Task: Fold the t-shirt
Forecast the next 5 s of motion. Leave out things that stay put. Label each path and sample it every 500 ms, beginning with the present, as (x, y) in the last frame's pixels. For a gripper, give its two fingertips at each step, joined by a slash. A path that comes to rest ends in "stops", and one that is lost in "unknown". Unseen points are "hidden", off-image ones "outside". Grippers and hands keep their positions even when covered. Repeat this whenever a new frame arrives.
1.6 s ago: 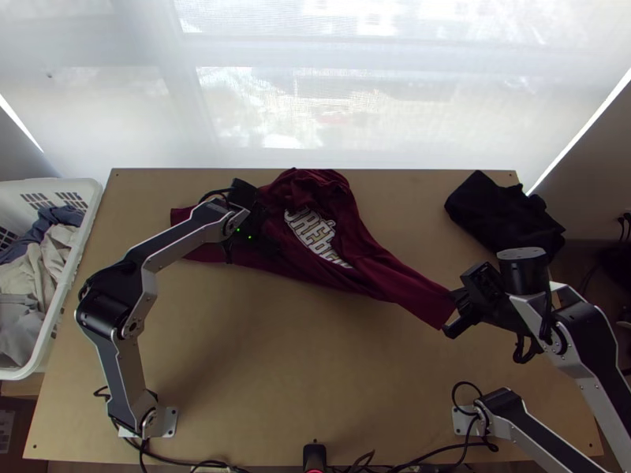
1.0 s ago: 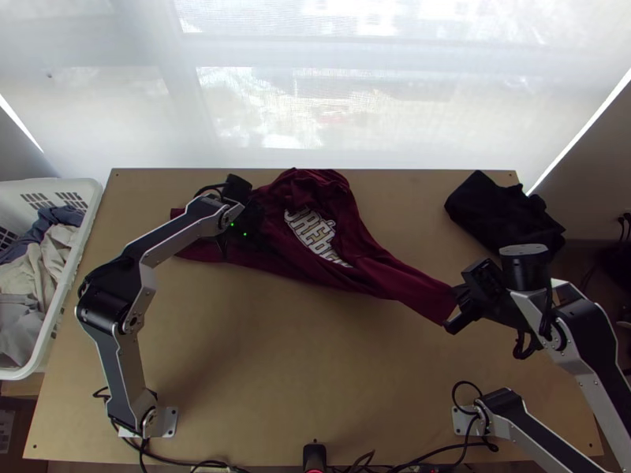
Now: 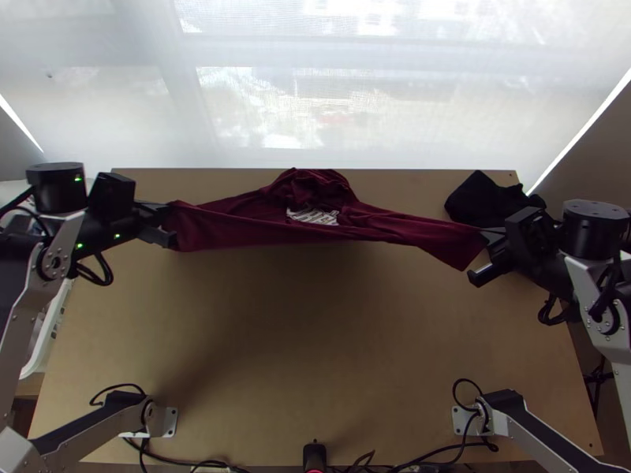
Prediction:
maroon t-shirt: (315, 217) (300, 218) (279, 222) (279, 236) (308, 266) (315, 308) (318, 324) (311, 301) (305, 278) (300, 263) (299, 261)
robot's left gripper: (173, 210)/(173, 210) (93, 174)/(93, 174) (55, 162)/(55, 162) outside outside outside outside (43, 193)/(43, 193) (127, 173)/(127, 173) (166, 158)/(166, 158) (188, 160)/(188, 160)
robot's right gripper: (475, 232)/(476, 231) (520, 192)/(520, 192) (563, 187)/(563, 187) outside outside outside outside outside (520, 145)/(520, 145) (449, 137)/(449, 137) (423, 135)/(423, 135)

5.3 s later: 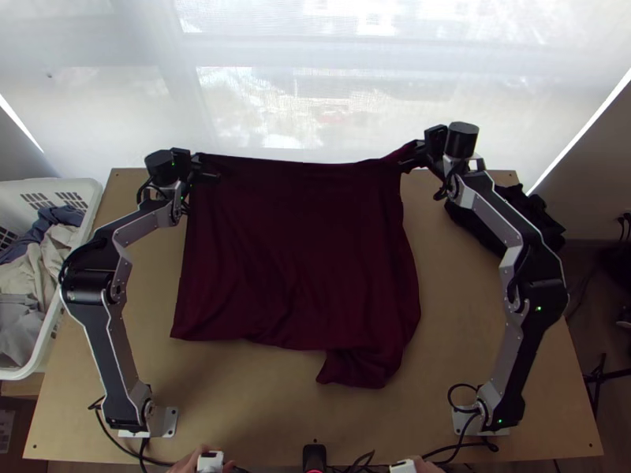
maroon t-shirt: (299, 258) (298, 257) (298, 262) (298, 269) (299, 275) (299, 278) stops
robot's left gripper: (199, 154)/(199, 154) (196, 159)/(196, 159) (200, 175)/(200, 175) (196, 191)/(196, 191) (194, 211)/(194, 211) (195, 226)/(195, 226) (196, 239)/(196, 239) (194, 249)/(194, 249) (192, 254)/(194, 255) (171, 272)/(201, 277) (169, 316)/(197, 323)
robot's right gripper: (416, 140)/(416, 140) (414, 150)/(414, 150) (417, 166)/(417, 165) (422, 183)/(422, 183) (423, 208)/(423, 208) (423, 227)/(423, 227) (422, 238)/(423, 238) (422, 251)/(422, 251) (421, 257)/(425, 256) (413, 259)/(447, 247) (416, 274)/(451, 258)

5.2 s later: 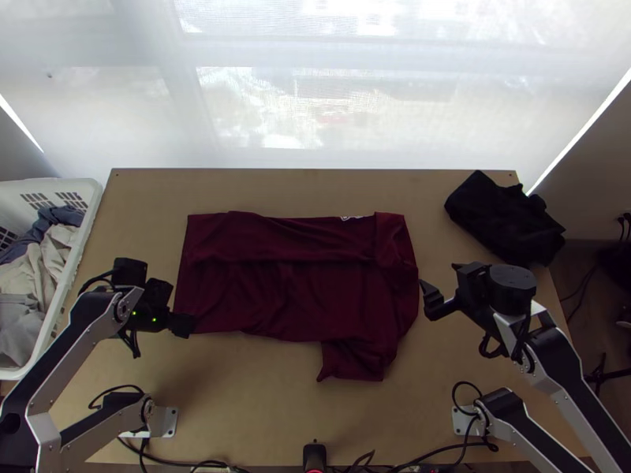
maroon t-shirt: (300, 283) (300, 283) (300, 283) (300, 283) (300, 283) (300, 282) (301, 279) (303, 268) (305, 259) (307, 252) (310, 245)
robot's left gripper: (171, 321)/(197, 328) (185, 321)/(186, 321) (185, 312)/(185, 312) (186, 314)/(186, 314) (186, 320)/(186, 320) (185, 323)/(185, 323) (182, 320)/(182, 320) (174, 303)/(174, 303) (169, 278)/(169, 278) (170, 246)/(170, 246) (174, 219)/(174, 219)
robot's right gripper: (416, 281)/(451, 264) (406, 311)/(437, 287) (388, 369)/(404, 333) (373, 406)/(377, 366) (354, 399)/(355, 370) (352, 375)/(352, 372) (361, 346)/(361, 346) (374, 311)/(374, 311) (379, 270)/(379, 270) (375, 227)/(375, 227) (379, 197)/(379, 197)

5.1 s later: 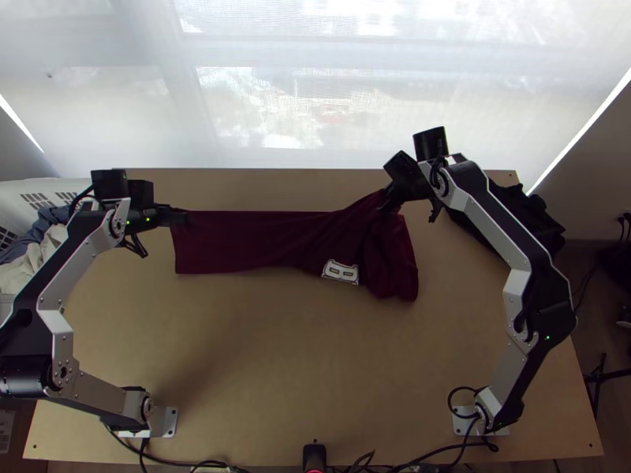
robot's left gripper: (175, 213)/(175, 213) (180, 194)/(180, 194) (186, 206)/(186, 206) (194, 221)/(194, 221) (195, 231)/(195, 231) (185, 227)/(201, 229) (179, 241)/(206, 239) (190, 235)/(216, 232) (186, 238)/(213, 235) (198, 244)/(215, 242) (212, 239)/(213, 239)
robot's right gripper: (380, 192)/(380, 192) (383, 174)/(383, 174) (382, 185)/(382, 185) (386, 209)/(386, 209) (391, 234)/(391, 234) (387, 227)/(392, 223) (379, 220)/(403, 202) (369, 231)/(393, 210) (363, 242)/(386, 221) (363, 246)/(386, 225) (354, 255)/(376, 233)

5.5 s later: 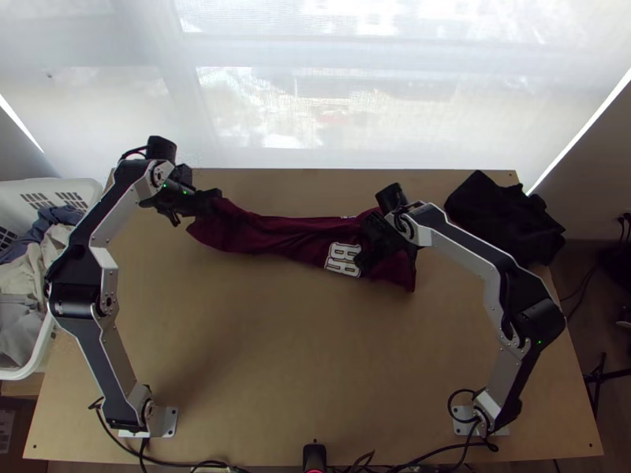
maroon t-shirt: (314, 241) (320, 239) (328, 236) (341, 237) (353, 239) (356, 241) stops
robot's left gripper: (215, 213)/(217, 213) (235, 193)/(236, 193) (262, 188)/(263, 187) (309, 193)/(310, 193) (357, 194)/(358, 194) (383, 213)/(384, 213) (382, 221)/(398, 224) (330, 221)/(354, 226) (307, 248)/(329, 256) (300, 251)/(323, 259) (288, 255)/(311, 262)
robot's right gripper: (354, 267)/(374, 247) (358, 269)/(378, 251) (369, 244)/(393, 227) (397, 237)/(426, 221) (411, 243)/(441, 228) (415, 249)/(446, 234) (416, 257)/(447, 241) (408, 259)/(438, 241) (371, 249)/(394, 230) (375, 258)/(395, 242) (389, 265)/(410, 250)

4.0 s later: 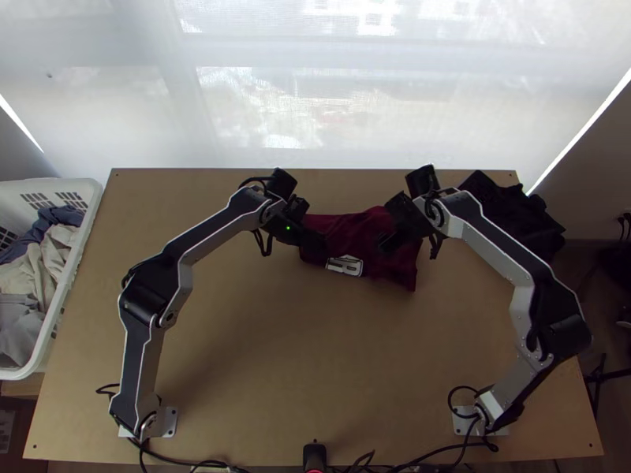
robot's left gripper: (307, 248)/(329, 256) (300, 251)/(323, 259) (288, 255)/(311, 262) (292, 240)/(316, 248) (299, 231)/(323, 239) (303, 232)/(326, 240) (302, 233)/(325, 240) (302, 235)/(325, 243) (301, 239)/(324, 247) stops
robot's right gripper: (371, 249)/(394, 230) (375, 258)/(395, 242) (389, 265)/(410, 250) (384, 247)/(407, 227) (354, 264)/(369, 233) (340, 283)/(350, 250) (341, 273)/(351, 242) (343, 256)/(355, 226) (344, 266)/(357, 235) (348, 268)/(360, 237) (346, 253)/(356, 229)

